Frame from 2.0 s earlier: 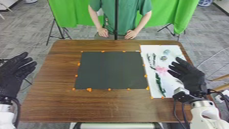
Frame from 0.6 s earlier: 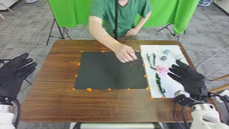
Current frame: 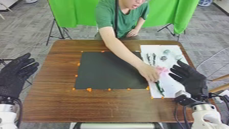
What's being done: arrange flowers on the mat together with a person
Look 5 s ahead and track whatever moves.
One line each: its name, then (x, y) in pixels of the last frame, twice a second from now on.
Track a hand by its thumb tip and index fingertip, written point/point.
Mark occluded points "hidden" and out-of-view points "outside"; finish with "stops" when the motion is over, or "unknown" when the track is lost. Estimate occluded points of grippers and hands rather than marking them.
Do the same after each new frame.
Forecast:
green leafy sprig: (159, 85) (104, 80) (94, 79) (91, 79) stops
right robot hand: (177, 61)/(173, 66) (178, 61)/(174, 66) (178, 61)/(174, 66) (178, 61)/(174, 66) (178, 61)/(174, 66) (179, 61)/(174, 67) (189, 78)/(184, 73) (192, 83)/(191, 77) (192, 85)/(198, 80) (192, 86)/(202, 82) (191, 86)/(199, 83)
human hand on the left: (157, 76)/(157, 81) (106, 70)/(108, 73) (96, 72)/(95, 74) (94, 73)/(89, 74) (95, 70)/(87, 71) (98, 36)/(94, 39) (106, 28)/(105, 32) (108, 29)/(107, 33) stops

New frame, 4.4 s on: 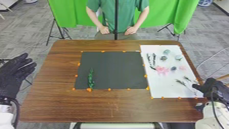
thin three-branched sprig: (188, 85) (188, 85) (188, 85) (187, 86) (169, 82) (146, 78) (123, 73) (115, 71) (110, 73) (106, 75) (105, 76)
left robot hand: (27, 54)/(31, 60) (27, 54)/(32, 60) (27, 54)/(32, 60) (27, 54)/(32, 60) (27, 54)/(32, 60) (28, 54)/(32, 60) (28, 54)/(33, 60) (29, 54)/(34, 60) (30, 54)/(35, 60) (33, 54)/(37, 60) (34, 54)/(38, 59)
right robot hand: (192, 86)/(203, 82) (191, 86)/(200, 83) (190, 87)/(197, 84) (189, 87)/(194, 84) (170, 83)/(174, 80) (147, 77)/(149, 73) (123, 71)/(125, 67) (114, 69)/(115, 66) (110, 72)/(110, 68) (106, 74)/(104, 70) (105, 75)/(102, 69)

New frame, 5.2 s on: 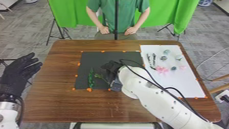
right robot hand: (106, 75)/(101, 67) (105, 76)/(100, 68) (103, 76)/(98, 69) (103, 77)/(98, 69) (104, 77)/(98, 70) (104, 77)/(99, 69) (104, 65)/(106, 60) (128, 48)/(130, 43) (153, 46)/(151, 44) (169, 53)/(165, 56) (173, 56)/(169, 61)
human hand on the left: (108, 30)/(108, 33) (108, 30)/(108, 33) (108, 30)/(108, 33) (108, 30)/(108, 33) (108, 30)/(108, 33) (108, 30)/(108, 33) (108, 30)/(108, 33) (106, 29)/(105, 32) (110, 32)/(108, 35) (118, 39)/(117, 43) (137, 50)/(135, 54)

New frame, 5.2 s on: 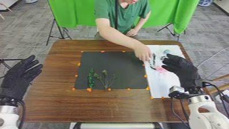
dark forked sprig: (152, 61) (145, 62) (126, 76) stops
large pink flower: (162, 70) (162, 69) (162, 69) (162, 69) (162, 69) (162, 69) (162, 69) (162, 69) (162, 69) (162, 69) (158, 67)
right robot hand: (167, 55)/(164, 59) (164, 55)/(161, 59) (164, 53)/(162, 58) (166, 52)/(163, 57) (168, 52)/(165, 57) (169, 56)/(168, 58) (164, 66)/(165, 58) (159, 69)/(159, 59) (162, 71)/(162, 60) (163, 75)/(163, 65) (160, 71)/(158, 64)
human hand on the left: (151, 56)/(148, 60) (142, 58)/(141, 61) (124, 73)/(121, 75) (120, 65)/(117, 67) (114, 49)/(110, 52) (102, 15)/(100, 18) (109, 26)/(108, 30) stops

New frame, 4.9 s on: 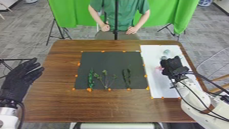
large pink flower: (161, 68) (144, 61) (100, 63) (80, 74) (76, 78) (80, 77) (83, 78) (85, 80) stops
left robot hand: (36, 59)/(40, 64) (24, 61)/(28, 67) (21, 65)/(25, 71) (27, 62)/(30, 68) (30, 60)/(33, 66) (32, 59)/(35, 65) (31, 61)/(34, 66) (30, 62)/(34, 68) (31, 63)/(35, 68) (34, 61)/(38, 66) (37, 58)/(40, 63)
right robot hand: (163, 72)/(161, 65) (148, 65)/(147, 58) (105, 65)/(100, 58) (82, 73)/(77, 68) (78, 75)/(73, 72) (82, 74)/(76, 69) (82, 69)/(78, 61) (90, 62)/(86, 53) (129, 58)/(122, 45) (153, 59)/(148, 55) (176, 60)/(173, 65)
human hand on the left: (109, 27)/(108, 30) (109, 27)/(108, 30) (109, 27)/(108, 30) (109, 27)/(108, 30) (109, 27)/(108, 30) (109, 27)/(108, 30) (109, 27)/(108, 30) (109, 27)/(108, 30) (109, 27)/(108, 30) (100, 27)/(98, 30) (91, 27)/(89, 31)

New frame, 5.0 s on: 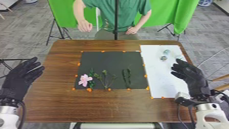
small blue-grey flower: hidden hidden (173, 68) (151, 63) (113, 56) (97, 63) (90, 66) stops
right robot hand: (176, 60)/(173, 65) (178, 59)/(175, 64) (178, 59)/(175, 64) (176, 58)/(173, 63) (178, 58)/(174, 63) (178, 58)/(175, 63) (178, 58)/(174, 63) (179, 62)/(179, 61) (181, 65)/(186, 57) (182, 65)/(187, 55) (181, 68)/(185, 60)
human hand on the left: (91, 27)/(89, 31) (137, 48)/(139, 48) (172, 65)/(176, 63) (151, 61)/(149, 65) (114, 56)/(111, 58) (98, 63)/(95, 66) (95, 32)/(92, 34) (105, 18)/(103, 21) (109, 26)/(108, 29) stops

